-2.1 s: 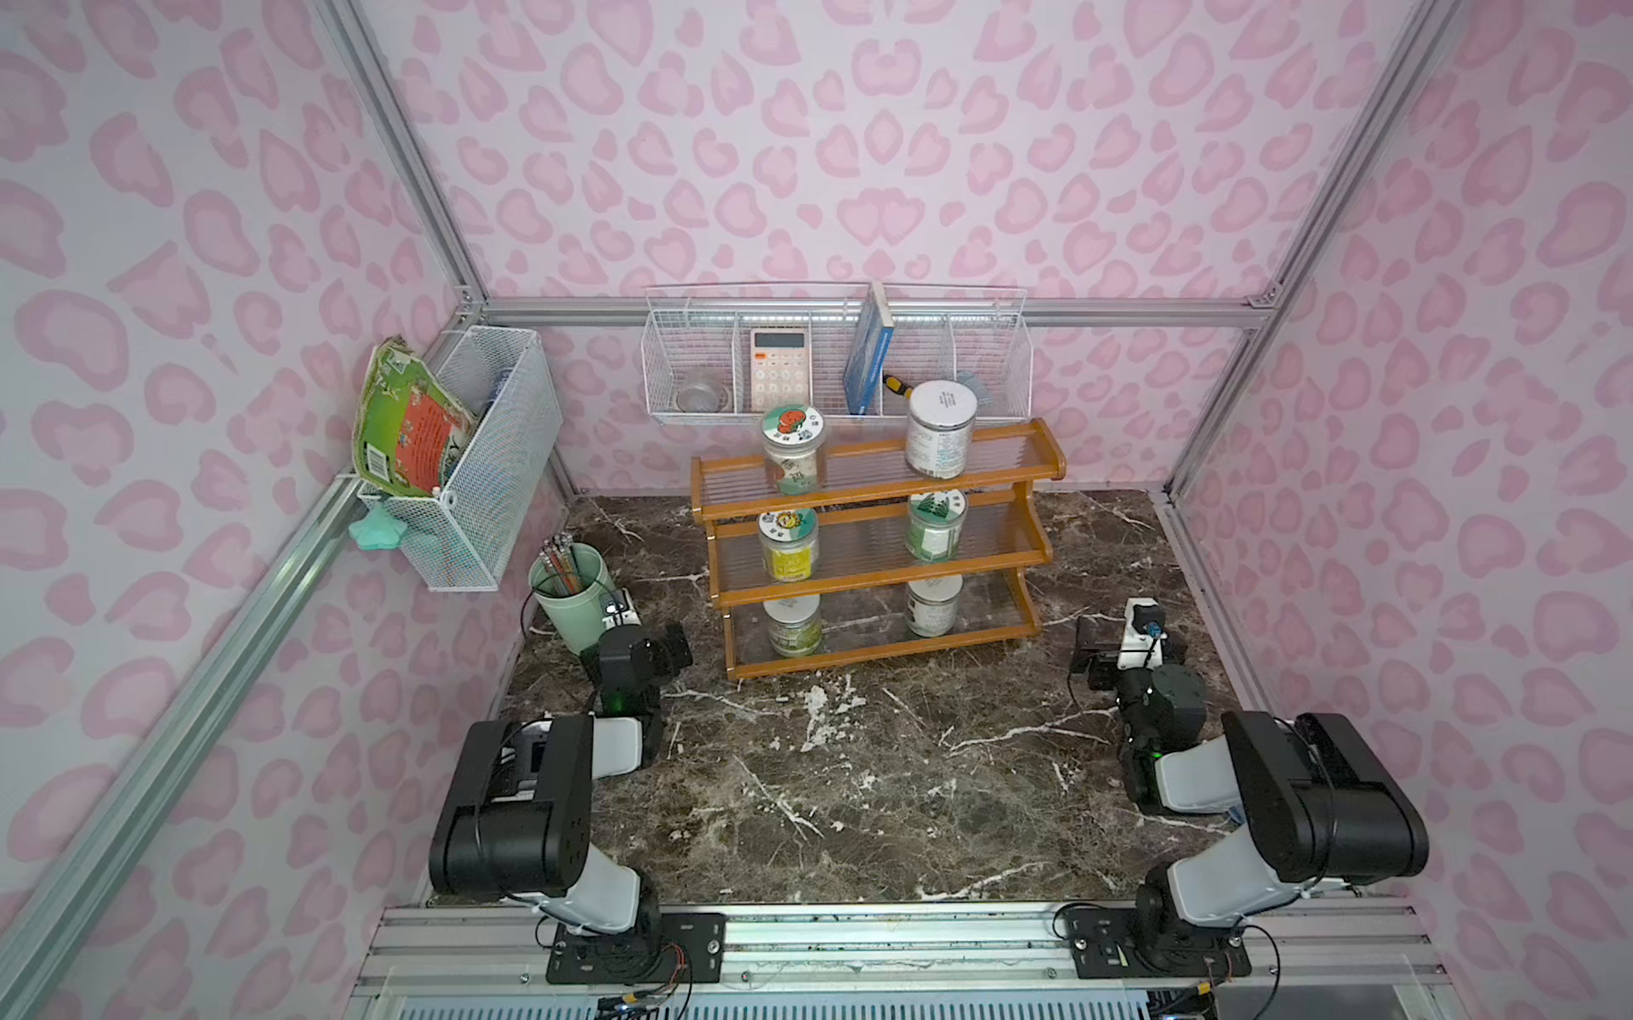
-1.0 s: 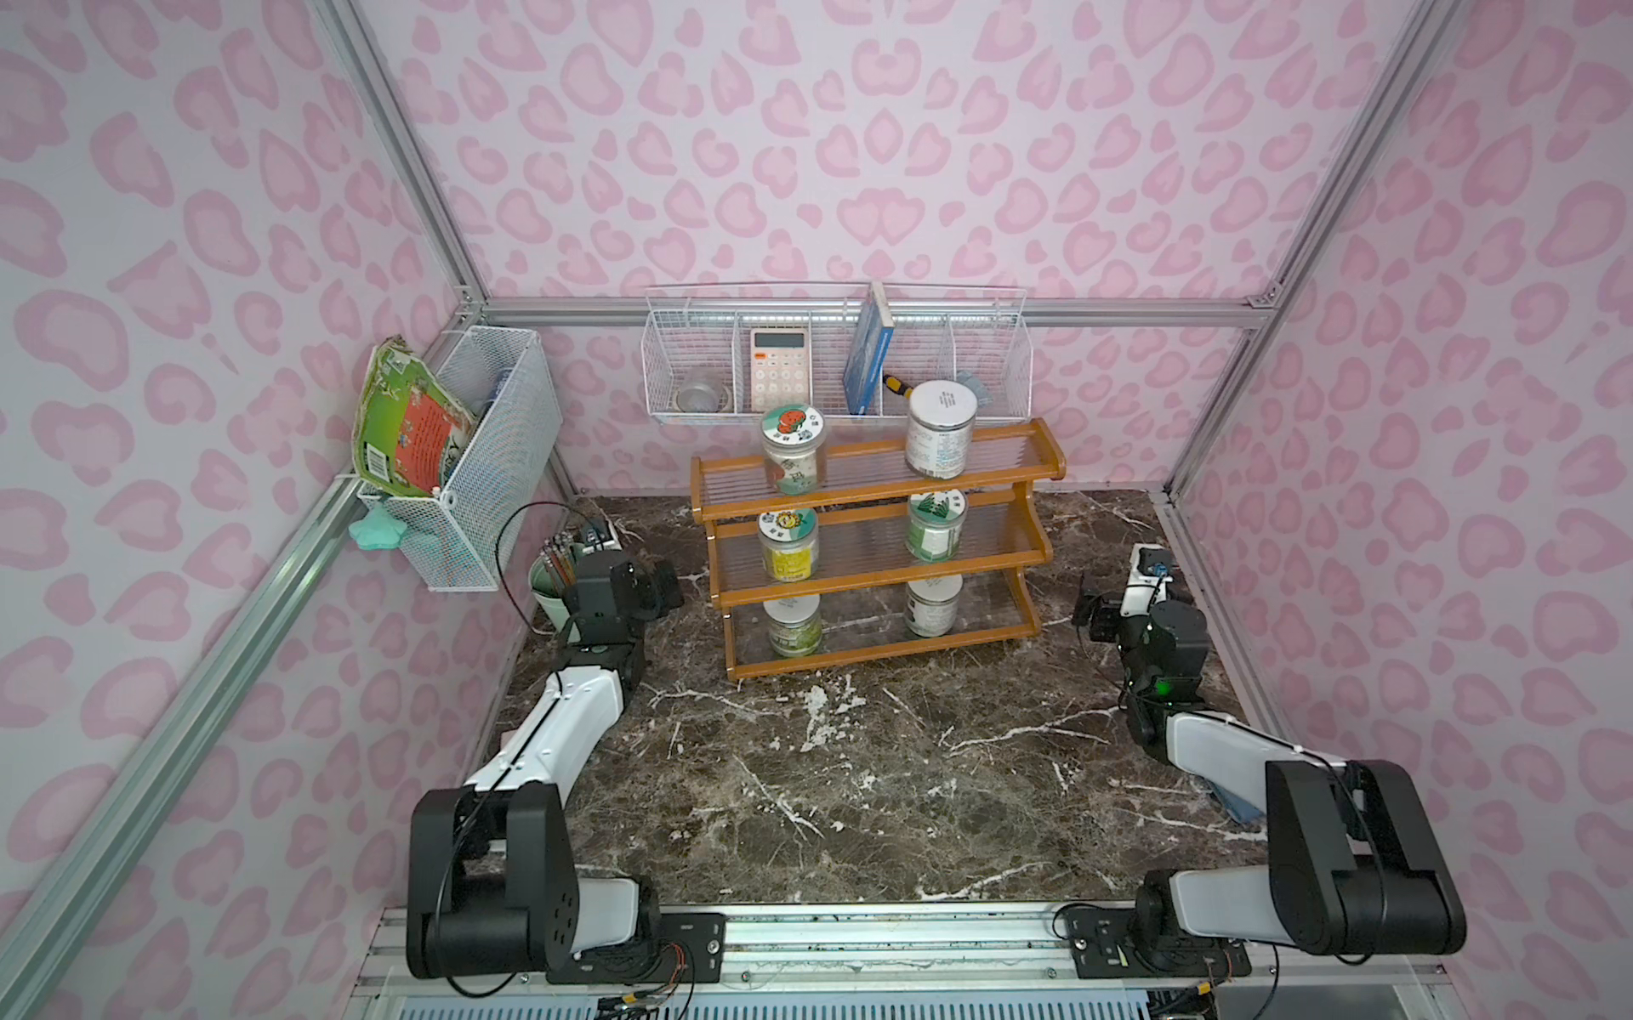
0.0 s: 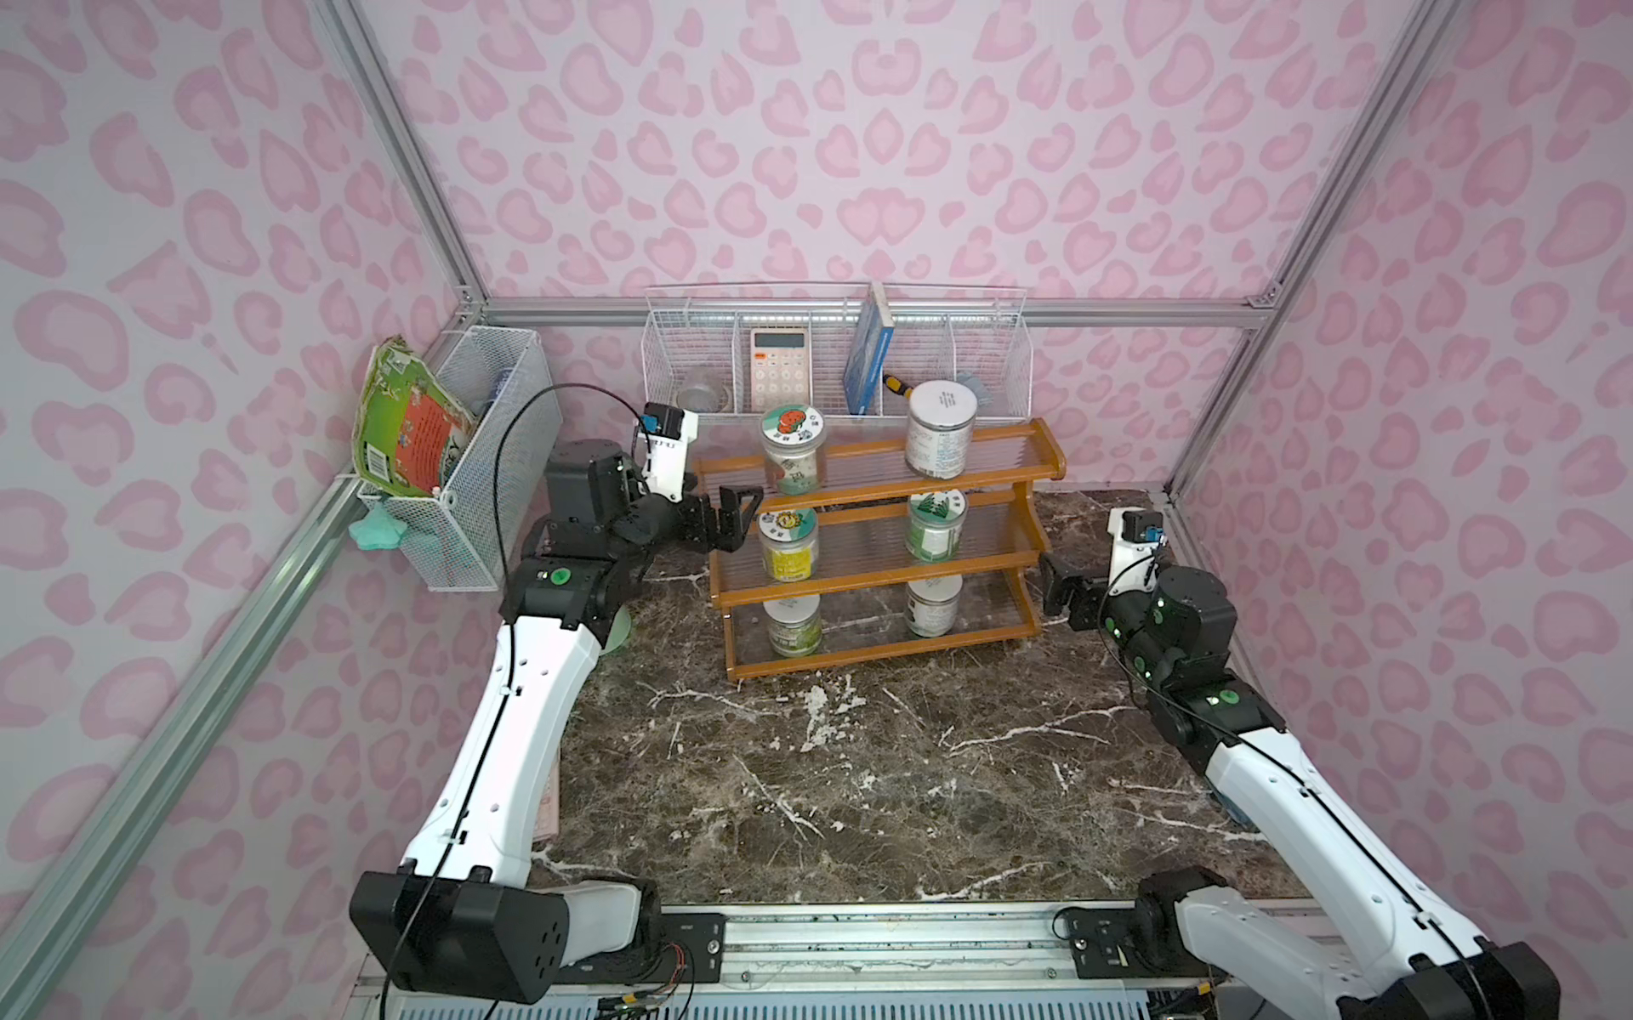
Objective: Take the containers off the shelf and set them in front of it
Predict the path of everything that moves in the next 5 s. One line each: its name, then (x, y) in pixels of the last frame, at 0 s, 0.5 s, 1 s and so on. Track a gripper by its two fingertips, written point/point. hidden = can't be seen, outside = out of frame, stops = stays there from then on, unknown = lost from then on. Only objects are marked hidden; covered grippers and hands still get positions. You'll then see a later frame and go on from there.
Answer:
jar with tomato lid: (793, 449) (793, 449) (795, 448) (799, 446) (800, 444) (797, 444) (813, 496) (823, 595) (796, 656) (780, 692) (767, 705)
robot's left gripper: (699, 478)/(762, 493) (742, 446)/(804, 471) (764, 424)/(827, 452) (765, 419)/(830, 444) (774, 420)/(827, 441) (763, 407)/(821, 429) (785, 468)/(845, 501) (795, 574)/(852, 612) (758, 640)/(817, 664) (749, 673)/(807, 690) (737, 695)/(794, 707)
robot's right gripper: (1041, 556)/(1110, 549) (1038, 557)/(1106, 550) (1039, 557)/(1108, 548) (1038, 561)/(1105, 551) (1036, 562)/(1103, 552) (1037, 562)/(1103, 551) (1037, 562)/(1102, 552) (1039, 562)/(1102, 552) (1037, 575)/(1099, 565) (1023, 583)/(1083, 570) (1025, 578)/(1085, 566)

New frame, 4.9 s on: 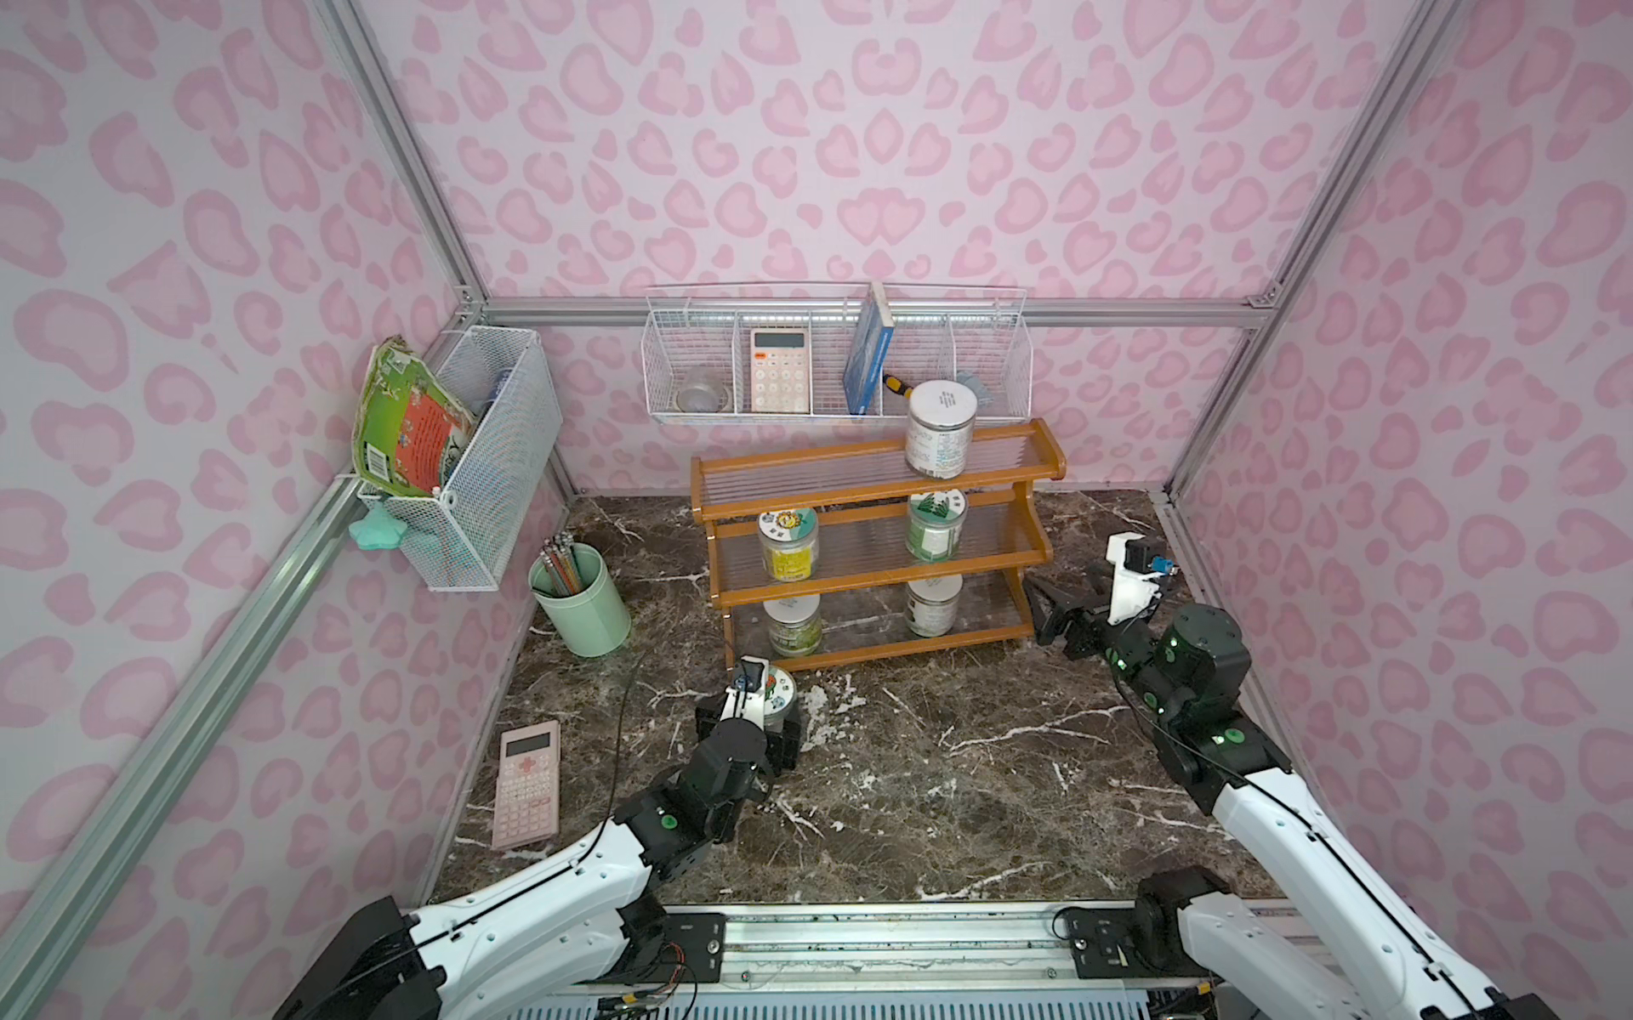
large white jar: (939, 428) (939, 428) (939, 428) (939, 428) (939, 428) (939, 428) (939, 428) (939, 428) (942, 423) (962, 433) (955, 548)
robot's left gripper: (738, 691)/(796, 704) (734, 700)/(791, 711) (735, 691)/(792, 698) (722, 680)/(790, 684) (716, 659)/(788, 665) (710, 639)/(784, 652) (699, 639)/(769, 648) stops
robot's right gripper: (1025, 580)/(1085, 567) (1026, 577)/(1086, 564) (1026, 577)/(1088, 564) (1026, 577)/(1088, 564) (1019, 535)/(1081, 517) (973, 473)/(1026, 438) (943, 432)/(996, 398) (923, 427)/(974, 396) (918, 423)/(957, 398) (933, 434)/(976, 407) (923, 565)/(962, 525)

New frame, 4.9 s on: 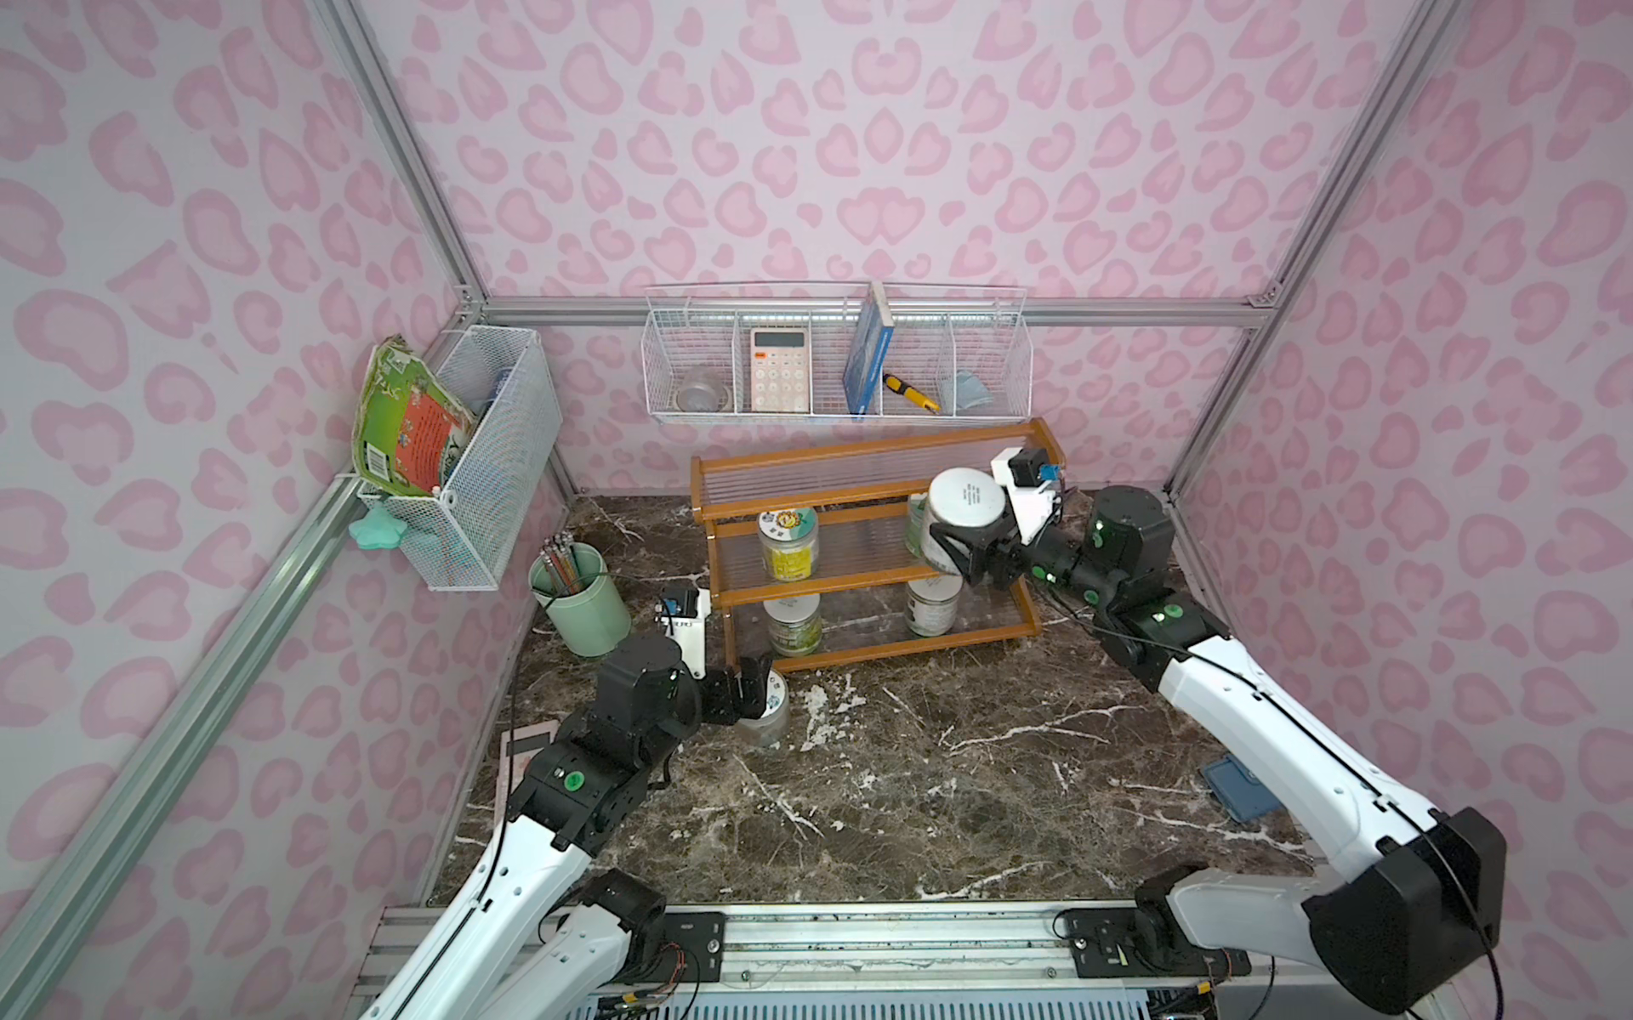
large white jar: (962, 520) (928, 641) (898, 686) (885, 697) stops
robot's right gripper: (932, 528)/(973, 492) (908, 663)/(939, 618) (881, 700)/(906, 655) (867, 715)/(891, 671) (857, 709)/(881, 666) (853, 711)/(882, 662) (862, 682)/(897, 632) (937, 588)/(991, 555) (932, 535)/(985, 505) (919, 522)/(971, 491) (909, 517)/(956, 489)

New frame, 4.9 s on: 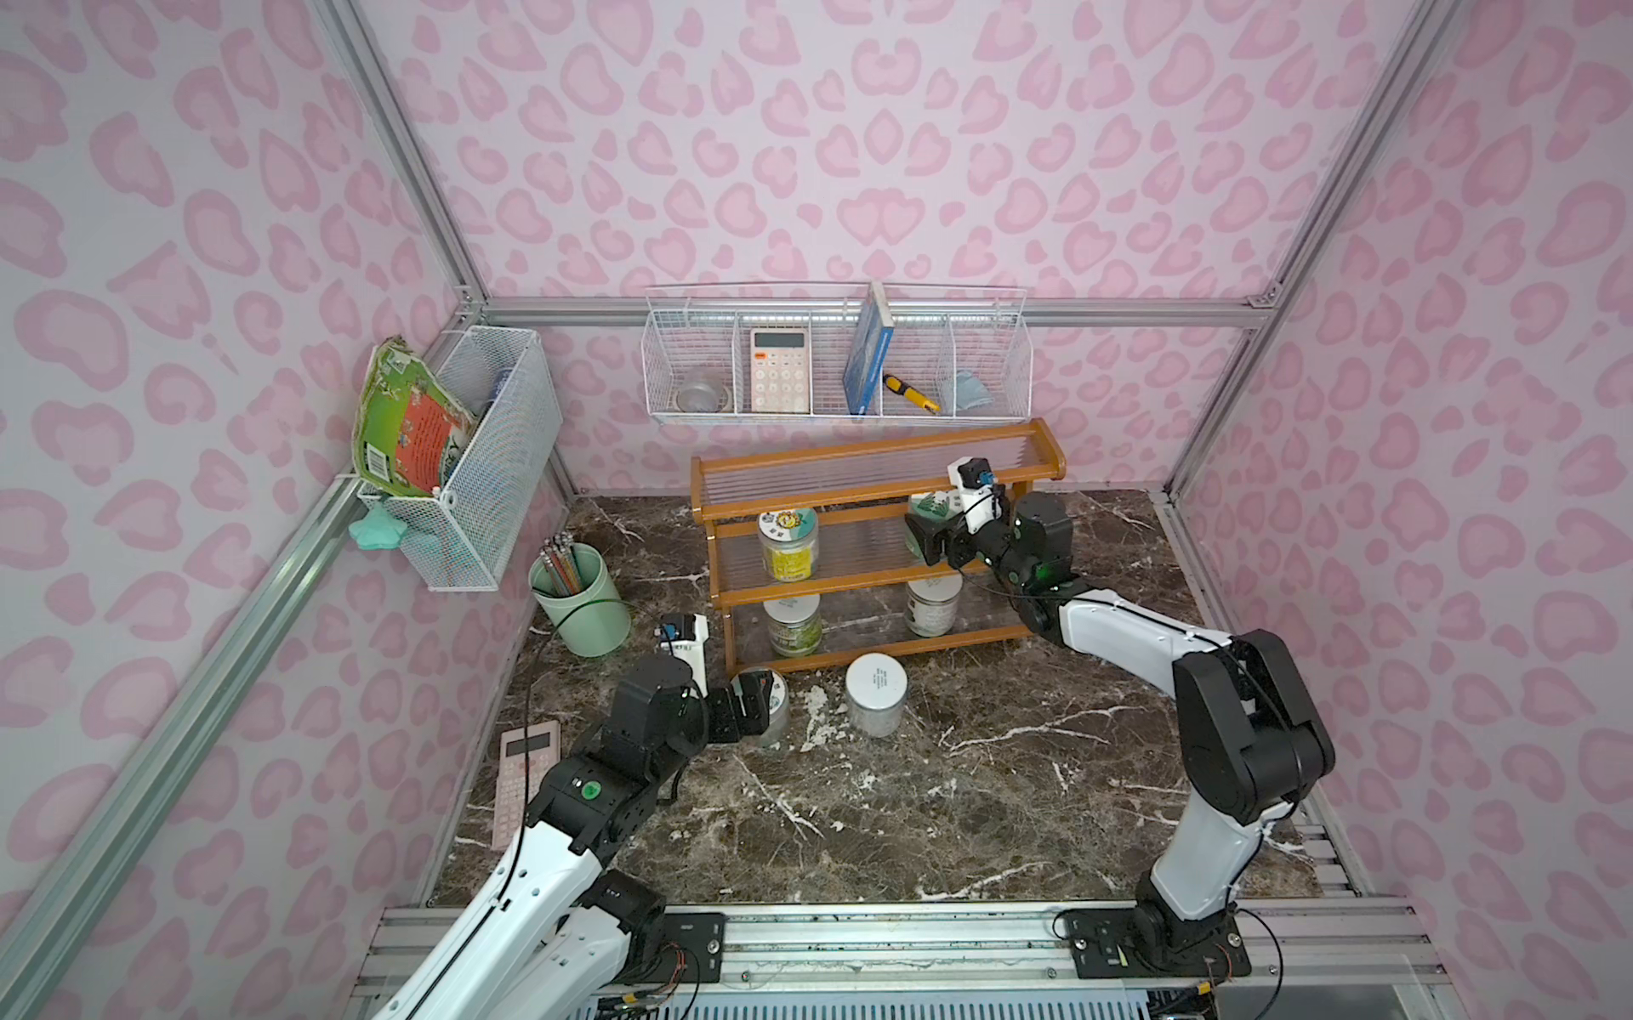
jar with green label: (934, 525) (943, 527) (957, 556) (980, 621) (999, 666) (1010, 678) stops
robot's left gripper: (706, 681)/(771, 677) (705, 680)/(770, 676) (705, 677)/(770, 672) (705, 675)/(770, 671) (703, 675)/(769, 671) (700, 677)/(766, 672) (700, 677)/(766, 672) (704, 663)/(771, 659) (732, 611)/(799, 620) (759, 564)/(824, 575) (762, 547)/(829, 553)
robot's right gripper: (908, 515)/(958, 485) (919, 516)/(961, 491) (926, 553)/(970, 524) (951, 626)/(997, 594) (971, 662)/(1019, 645) (986, 671)/(1036, 664) (983, 660)/(1042, 656) (998, 643)/(1062, 642) (1012, 633)/(1079, 629) stops

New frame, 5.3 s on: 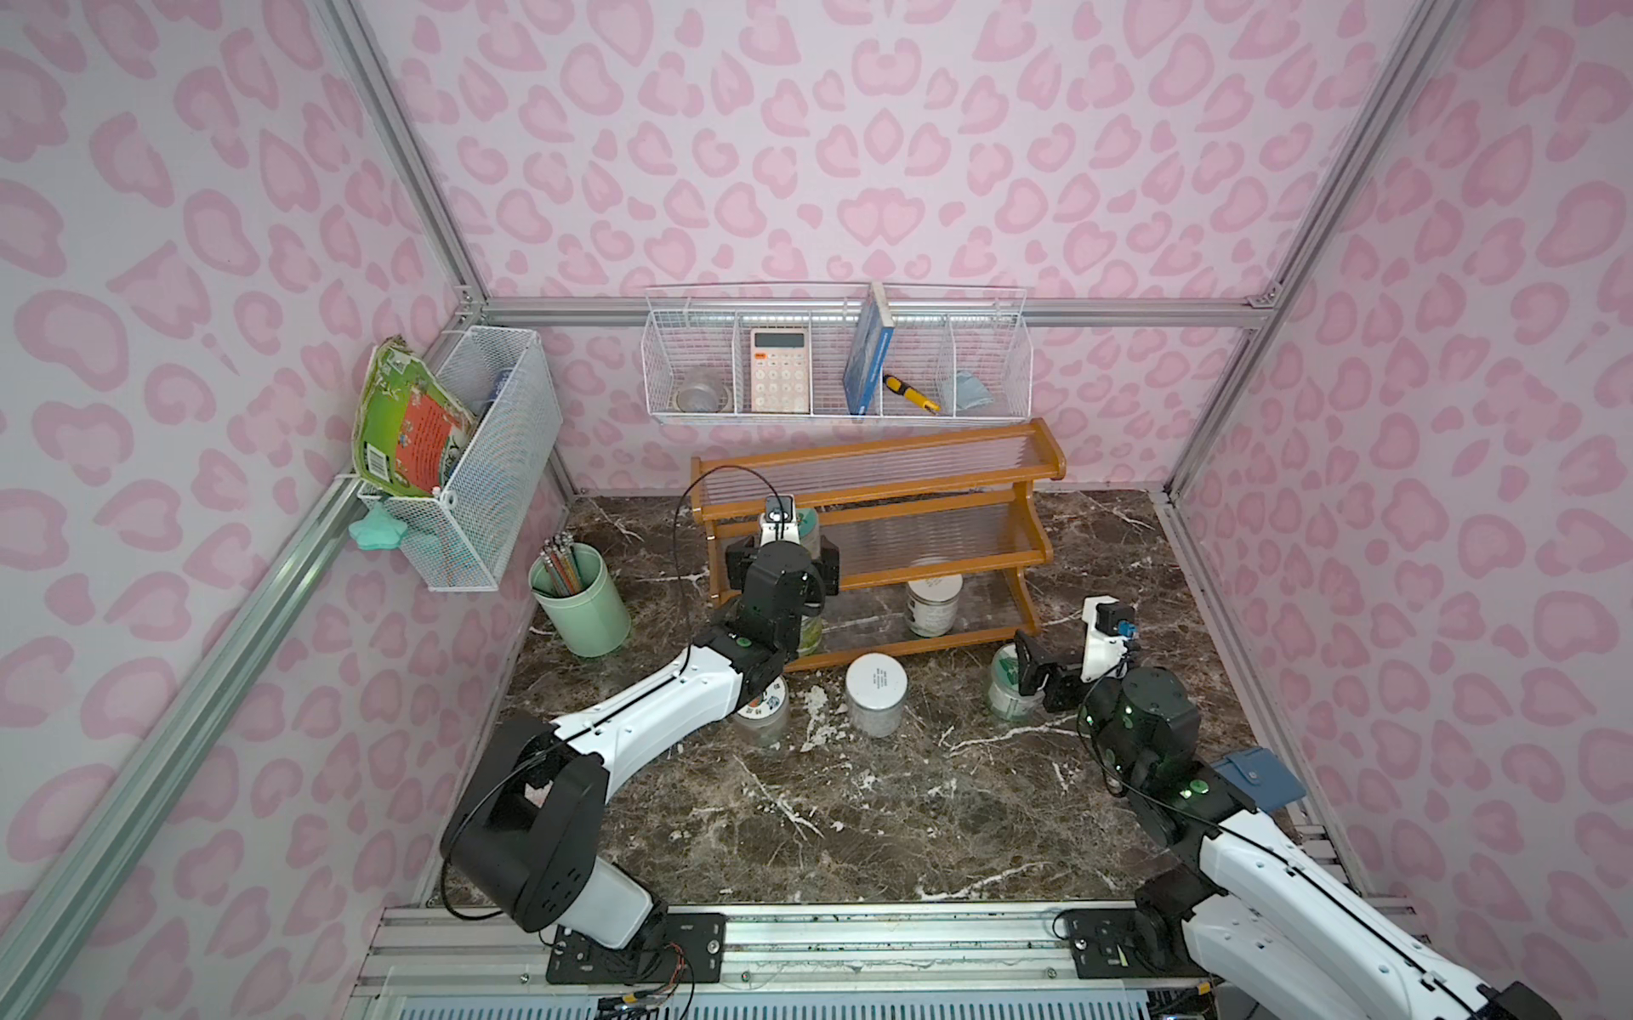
jar with yellow label: (788, 543) (788, 543) (791, 549) (800, 576) (808, 634) (805, 703) (792, 746) (760, 766) (752, 777) stops
robot's left gripper: (756, 538)/(824, 540) (761, 532)/(815, 530) (761, 539)/(819, 539) (771, 560)/(832, 565) (785, 622)/(847, 642) (775, 692)/(836, 715) (759, 734)/(820, 750) (730, 759)/(791, 767) (720, 769)/(780, 775) stops
robot's right gripper: (1017, 633)/(1083, 626) (1020, 634)/(1086, 627) (1017, 636)/(1083, 627) (1003, 644)/(1064, 629) (999, 648)/(1058, 631) stops

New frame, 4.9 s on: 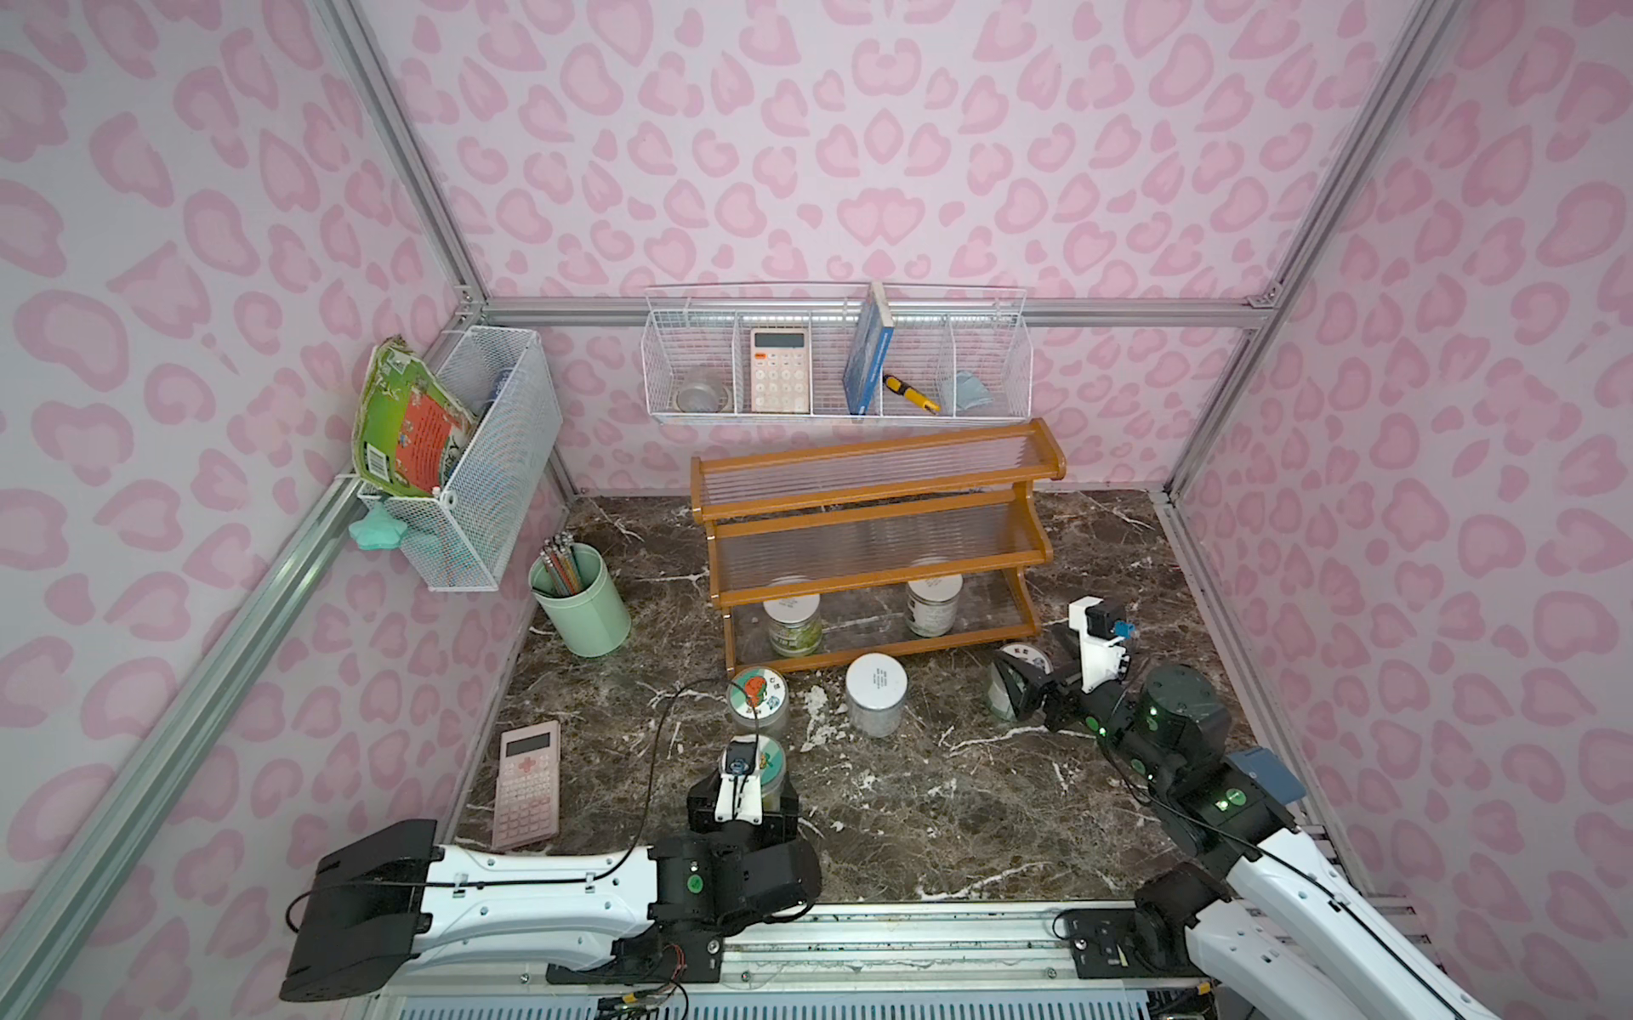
robot's left gripper: (724, 771)/(786, 777) (718, 776)/(790, 783) (722, 749)/(800, 755) (709, 691)/(789, 700) (738, 647)/(811, 656) (766, 633)/(834, 640) (769, 631)/(834, 633) (770, 623)/(833, 622) (760, 617)/(823, 613) (759, 607)/(821, 602) (767, 605)/(814, 600)

